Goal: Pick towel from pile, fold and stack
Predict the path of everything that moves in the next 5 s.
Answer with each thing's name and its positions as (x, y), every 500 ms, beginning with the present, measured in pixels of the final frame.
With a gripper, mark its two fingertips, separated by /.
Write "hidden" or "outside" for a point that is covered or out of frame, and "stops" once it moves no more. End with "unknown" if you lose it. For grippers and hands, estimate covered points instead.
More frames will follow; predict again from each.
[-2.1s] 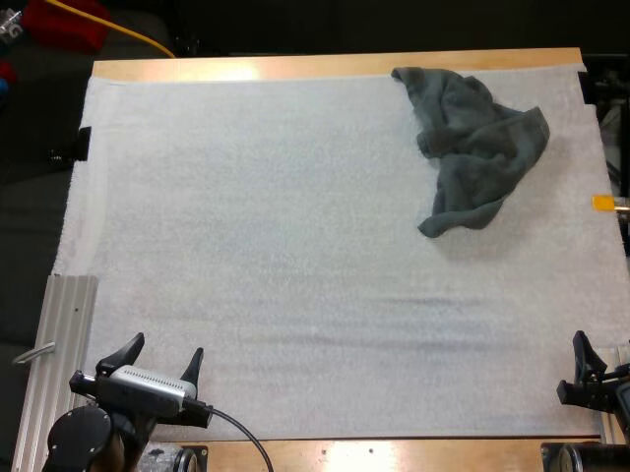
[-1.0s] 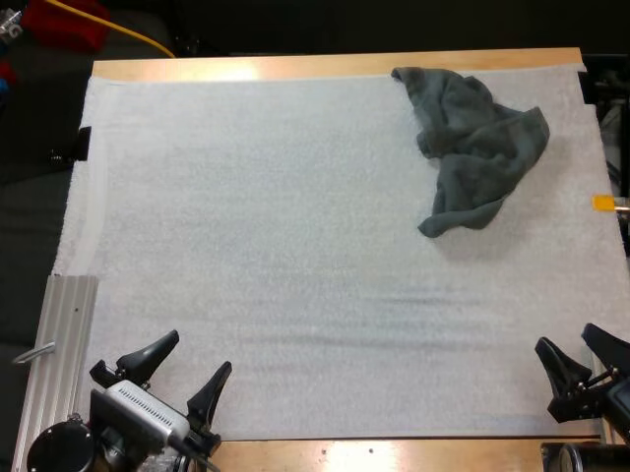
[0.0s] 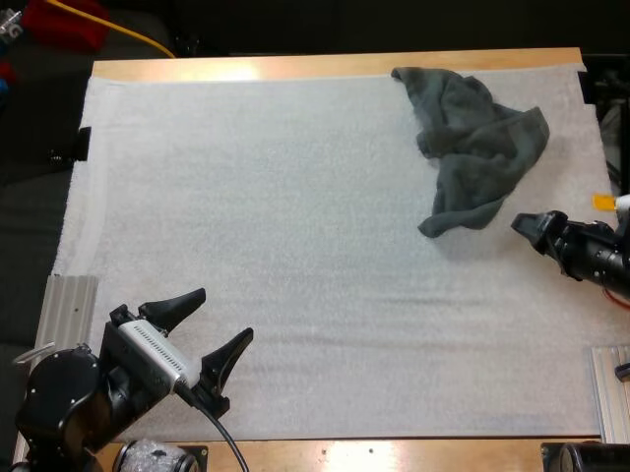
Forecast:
dark gray towel: (486, 174) (486, 174) (486, 174) (471, 181) (436, 199) (401, 218) (352, 247) (344, 273) (348, 273) stops
robot's right gripper: (519, 228)/(552, 234) (476, 207)/(504, 221) (458, 206)/(482, 227) (466, 205)/(468, 207) (463, 143)/(464, 143) (391, 175)/(392, 175) (328, 196)/(329, 196) (398, 295)/(410, 286) (423, 305)/(466, 277) (444, 324)/(487, 294) (428, 340)/(467, 313)

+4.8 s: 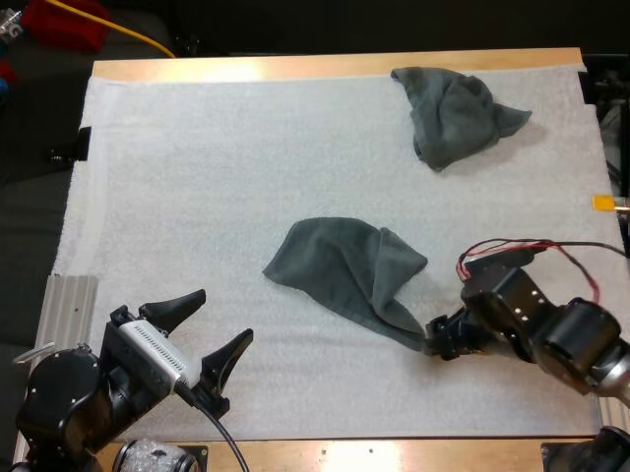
dark gray towel: (349, 273) (349, 273) (349, 273) (353, 277) (358, 282) (371, 296) (378, 301) stops
robot's left gripper: (205, 304)/(246, 334) (207, 318)/(247, 346) (201, 335)/(243, 358) (201, 336)/(243, 358) (198, 333)/(241, 354) (221, 307)/(262, 320) (262, 296)/(296, 303) (281, 294)/(312, 296) (297, 306)/(324, 301) (296, 311)/(323, 310) (312, 318)/(318, 319)
robot's right gripper: (434, 331)/(474, 302) (413, 345)/(450, 323) (402, 347)/(438, 329) (403, 338)/(425, 330) (416, 337)/(416, 336) (438, 374)/(439, 374) (447, 380)/(447, 380) (447, 380)/(447, 380) (447, 380)/(447, 380) (440, 372)/(440, 372) (440, 372)/(440, 372)

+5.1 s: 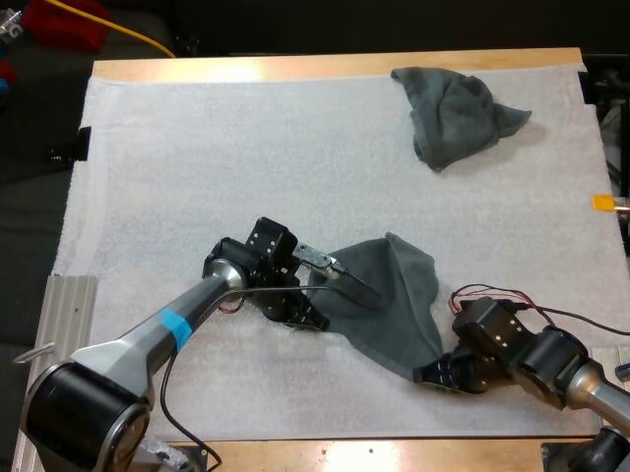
dark gray towel: (376, 299) (364, 293) (345, 290) (333, 305) (328, 336) (324, 353) (328, 337) (336, 315) (333, 304) (332, 293) (327, 281)
robot's left gripper: (314, 317)/(317, 318) (303, 310)/(307, 312) (270, 288)/(271, 288) (241, 295)/(242, 295) (229, 325)/(230, 326) (234, 333)/(235, 334) (247, 315)/(248, 315) (267, 272)/(267, 272) (254, 256)/(254, 256) (255, 239)/(256, 239) (240, 212)/(264, 206)
robot's right gripper: (439, 372)/(440, 371) (412, 329)/(413, 329) (404, 284)/(404, 284) (403, 293)/(404, 293) (412, 350)/(412, 349) (411, 353)/(412, 352) (412, 311)/(412, 310) (398, 259)/(399, 259) (391, 242)/(392, 243) (383, 215)/(384, 216) (379, 187)/(387, 193)

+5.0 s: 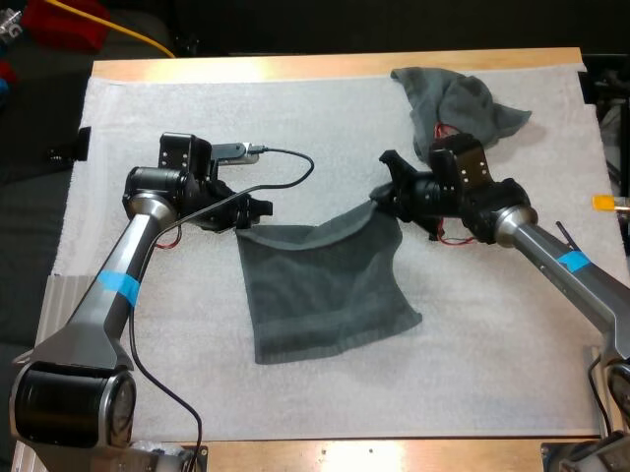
robot's left gripper: (240, 212)/(264, 206) (231, 200)/(267, 194) (214, 209)/(253, 207) (214, 248)/(256, 253) (183, 308)/(229, 316) (172, 330)/(219, 340) (178, 332)/(227, 344) (185, 334)/(232, 347) stops
robot's right gripper: (379, 187)/(387, 193) (361, 139)/(385, 152) (376, 167)/(408, 169) (413, 215)/(450, 209) (453, 265)/(493, 252) (477, 285)/(520, 271) (479, 284)/(523, 270) (447, 307)/(484, 298) (430, 302)/(462, 305) (418, 301)/(447, 310) (402, 307)/(429, 317)

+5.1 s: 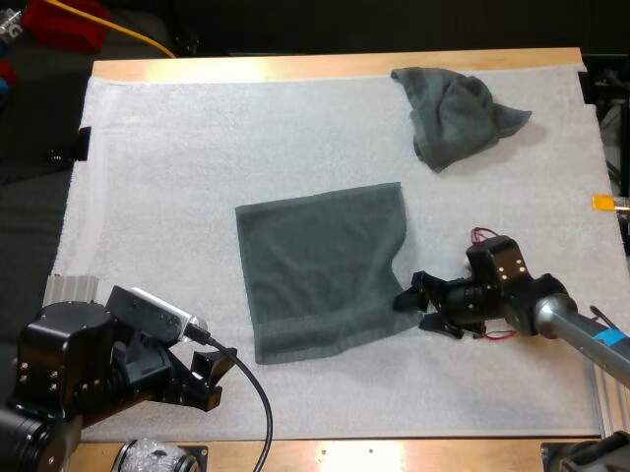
dark gray towel: (325, 272) (325, 272) (327, 273) (335, 275) (339, 276) (339, 276) (339, 276) (339, 276) (339, 276) (339, 276) (339, 283)
robot's left gripper: (185, 334)/(232, 347) (185, 334)/(232, 347) (186, 337)/(234, 349) (222, 344)/(263, 349) (241, 347)/(279, 345) (254, 343)/(291, 338) (259, 354)/(296, 346) (276, 354)/(309, 345) (281, 353)/(307, 345) (278, 354)/(285, 352) (280, 359)/(281, 359)
robot's right gripper: (400, 308)/(427, 318) (415, 312)/(422, 315) (422, 311)/(423, 311) (451, 328)/(452, 328) stops

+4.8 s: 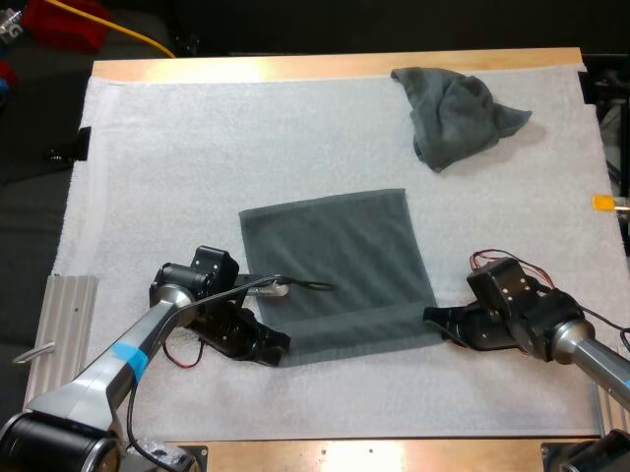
dark gray towel: (339, 276) (339, 292) (340, 304) (336, 296) (335, 282) (335, 273) (334, 266) stops
robot's left gripper: (280, 353)/(280, 353) (283, 370)/(283, 370) (273, 388)/(274, 389) (271, 338)/(271, 338) (271, 315)/(272, 315) (260, 277)/(261, 277) (251, 259)/(252, 258) (244, 262)/(278, 256) (237, 256)/(273, 253) (229, 284)/(265, 285) (221, 312)/(256, 316)
robot's right gripper: (452, 330)/(453, 330) (441, 333)/(442, 333) (446, 355)/(447, 355) (427, 331)/(428, 331) (419, 280)/(420, 280) (414, 253)/(415, 254) (413, 242)/(413, 243) (400, 201)/(417, 215) (392, 218)/(416, 226) (411, 249)/(442, 251) (437, 273)/(476, 271)

